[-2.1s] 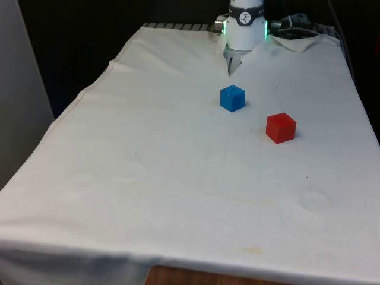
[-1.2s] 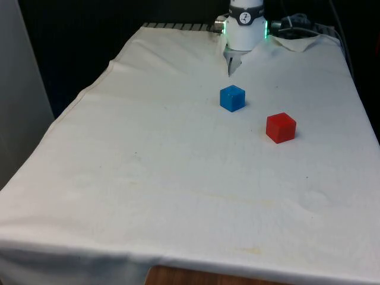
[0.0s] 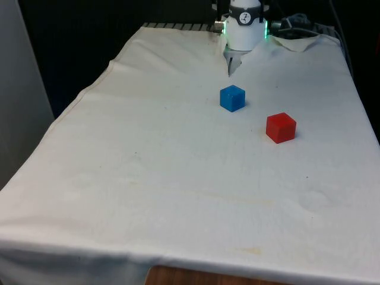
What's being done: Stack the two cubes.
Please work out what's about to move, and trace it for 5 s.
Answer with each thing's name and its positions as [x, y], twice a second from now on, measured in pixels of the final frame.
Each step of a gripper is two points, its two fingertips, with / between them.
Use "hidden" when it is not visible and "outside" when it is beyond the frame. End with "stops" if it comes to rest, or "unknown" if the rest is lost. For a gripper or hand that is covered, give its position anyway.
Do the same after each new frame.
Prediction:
black two-finger gripper: [219, 20]/[261, 23] [219, 33]/[259, 36] [220, 43]/[258, 48] [220, 54]/[256, 59] [221, 64]/[254, 71] [221, 74]/[253, 82] [220, 80]/[250, 89] [220, 87]/[247, 96] [220, 91]/[244, 101] [223, 93]/[240, 103] [224, 90]/[239, 100]

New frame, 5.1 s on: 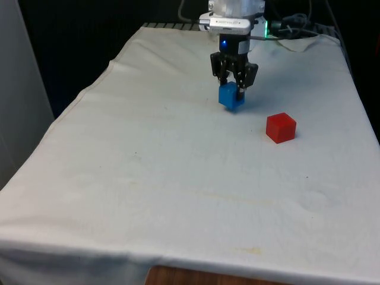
blue cube: [232, 96] [231, 94] [232, 89] [238, 80] [244, 77] [247, 78] [249, 80] [253, 82] [259, 84] [271, 88] [281, 93]
black two-finger gripper: [224, 90]/[239, 100] [223, 88]/[240, 99] [224, 83]/[242, 93] [228, 76]/[248, 85] [233, 73]/[255, 82] [235, 76]/[258, 82] [237, 81]/[261, 84] [240, 83]/[265, 86] [246, 86]/[272, 87] [258, 90]/[284, 91] [268, 96]/[294, 96]

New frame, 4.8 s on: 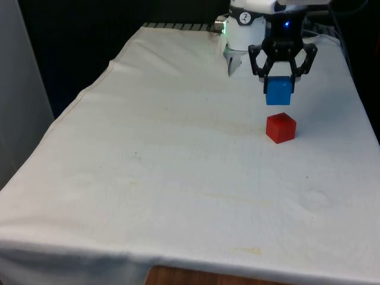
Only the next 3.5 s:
blue cube: [278, 90] [284, 97] [288, 103] [284, 109] stops
black two-finger gripper: [265, 93]/[292, 93] [271, 100]/[297, 99] [275, 108]/[301, 106] [273, 114]/[297, 111] [270, 114]/[300, 110] [264, 109]/[305, 105] [266, 100]/[307, 95] [267, 87]/[309, 83]

